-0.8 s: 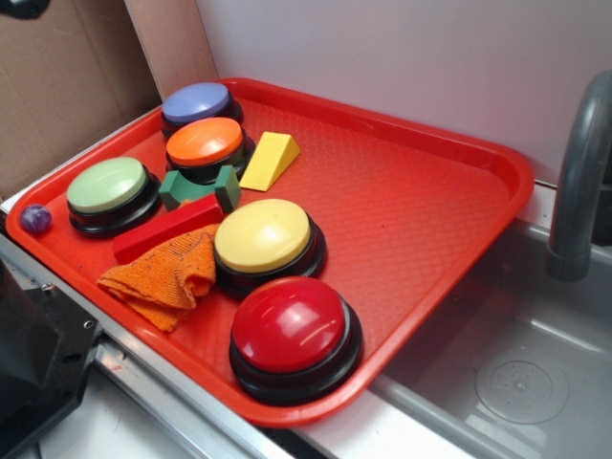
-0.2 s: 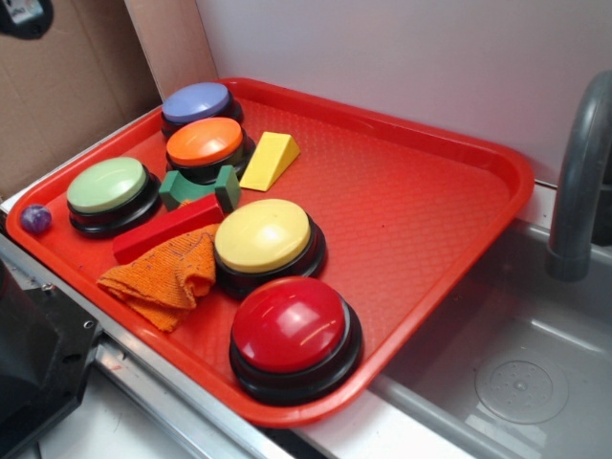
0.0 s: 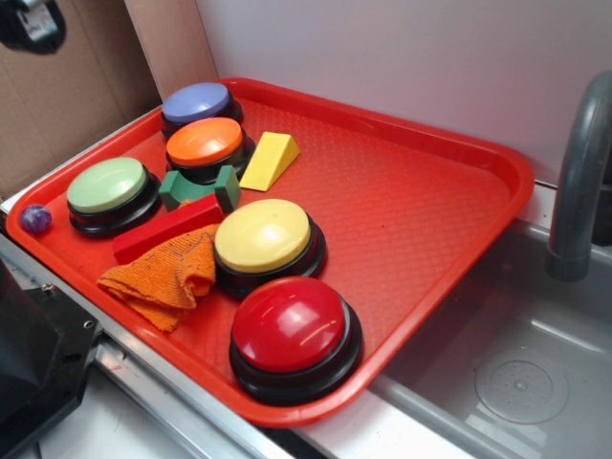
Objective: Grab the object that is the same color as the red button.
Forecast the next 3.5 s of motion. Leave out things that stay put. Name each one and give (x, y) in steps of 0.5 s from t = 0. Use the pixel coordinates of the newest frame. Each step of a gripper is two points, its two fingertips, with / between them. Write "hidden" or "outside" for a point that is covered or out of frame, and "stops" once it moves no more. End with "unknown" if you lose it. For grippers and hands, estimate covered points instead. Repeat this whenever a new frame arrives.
long red block: (168, 229) (168, 229) (168, 229) (169, 230) (169, 230) (169, 230) (164, 223) (152, 186)
robot's right gripper: (12, 44)/(56, 48) (84, 120)/(128, 128) (121, 179)/(164, 190) (132, 203)/(173, 219) (143, 224)/(183, 245) (154, 236)/(186, 253) (153, 232)/(182, 247) (134, 186)/(168, 201)

